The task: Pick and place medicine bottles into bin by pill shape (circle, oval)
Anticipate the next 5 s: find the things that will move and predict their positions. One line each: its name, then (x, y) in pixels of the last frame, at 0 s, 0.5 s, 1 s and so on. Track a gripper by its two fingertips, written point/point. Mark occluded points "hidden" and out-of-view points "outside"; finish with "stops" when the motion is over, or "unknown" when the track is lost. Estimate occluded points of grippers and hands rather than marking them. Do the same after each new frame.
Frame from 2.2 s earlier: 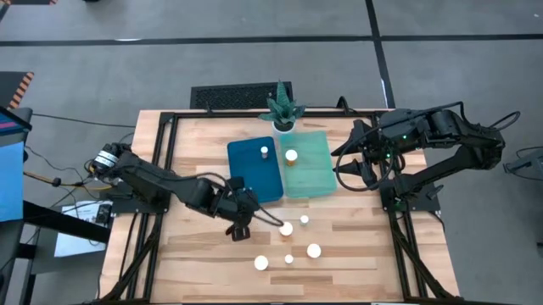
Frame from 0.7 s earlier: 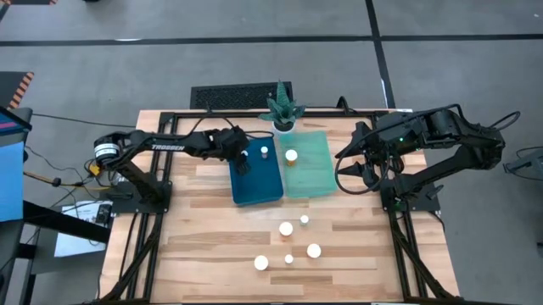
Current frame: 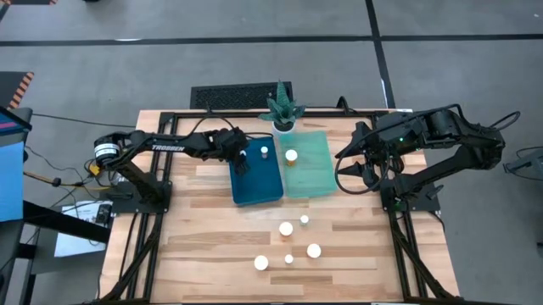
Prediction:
robot's left gripper: (241, 151)/(245, 157) (243, 148)/(249, 158) (266, 148)/(271, 161) (285, 185)/(285, 201) (297, 220)/(291, 235) (297, 219)/(294, 235) (294, 221)/(293, 240) (288, 224)/(288, 242) (290, 226)/(291, 241) (288, 227)/(288, 239) (292, 218)/(293, 230)
robot's right gripper: (337, 173)/(336, 158) (337, 173)/(336, 158) (337, 173)/(336, 158) (337, 172)/(336, 158) (336, 172)/(336, 158) (334, 173)/(333, 159) (338, 186)/(336, 171) (340, 190)/(337, 174) stops

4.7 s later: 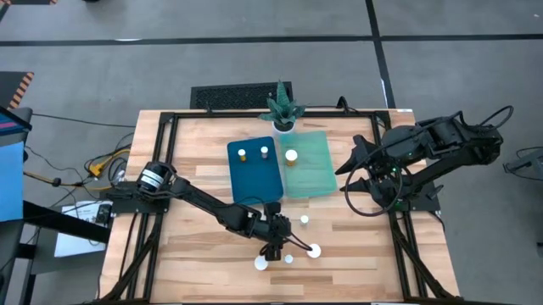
robot's left gripper: (287, 228)/(288, 240) (298, 201)/(300, 213) (309, 152)/(314, 163) (320, 139)/(324, 150) (315, 142)/(320, 151) (311, 145)/(317, 154) (309, 143)/(318, 148) (307, 142)/(316, 147) (309, 142)/(317, 149) (320, 151)/(326, 160) (322, 154)/(325, 164)
robot's right gripper: (340, 190)/(337, 174) (346, 188)/(342, 172) (353, 179)/(349, 164) stops

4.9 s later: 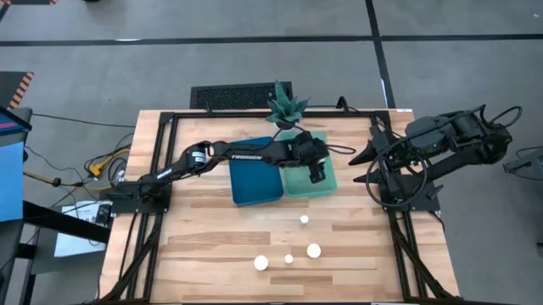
robot's left gripper: (320, 152)/(324, 162) (318, 155)/(321, 165) (318, 153)/(321, 163) (317, 151)/(321, 163) (318, 151)/(322, 166) (324, 152)/(328, 170) (299, 192)/(303, 213) (265, 244)/(271, 264) (263, 252)/(270, 271) stops

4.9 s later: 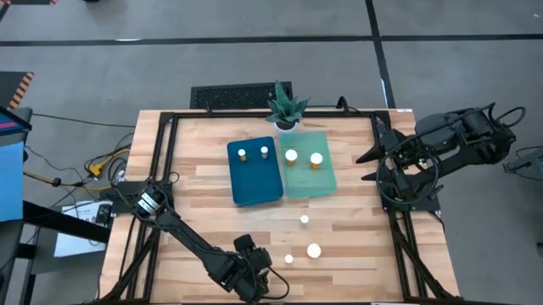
robot's left gripper: (262, 251)/(268, 269) (263, 257)/(266, 269) (280, 238)/(283, 250) (304, 177)/(309, 189) (306, 160)/(312, 169) (294, 167)/(301, 175) stops

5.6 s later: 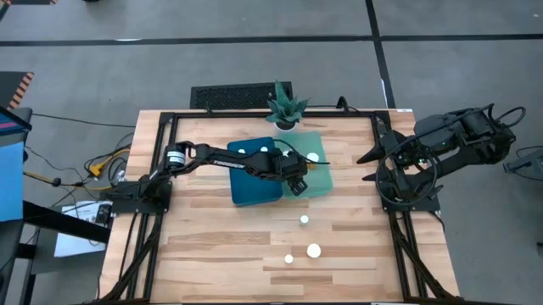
robot's left gripper: (292, 168)/(298, 176) (290, 169)/(296, 177) (289, 168)/(297, 179) (288, 171)/(298, 184) (291, 171)/(299, 185) (292, 165)/(301, 181) (306, 187)/(312, 207) (309, 207)/(313, 226) (304, 210)/(308, 226) stops

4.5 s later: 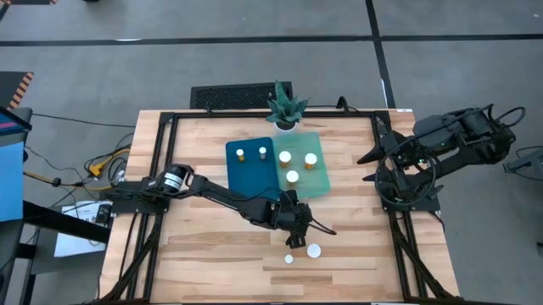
robot's left gripper: (305, 212)/(307, 225) (304, 213)/(307, 225) (305, 213)/(306, 221) (308, 213)/(310, 219) (271, 174)/(275, 181) (241, 169)/(245, 174) (243, 160)/(246, 165) (244, 166)/(248, 171) (241, 165)/(244, 170) stops

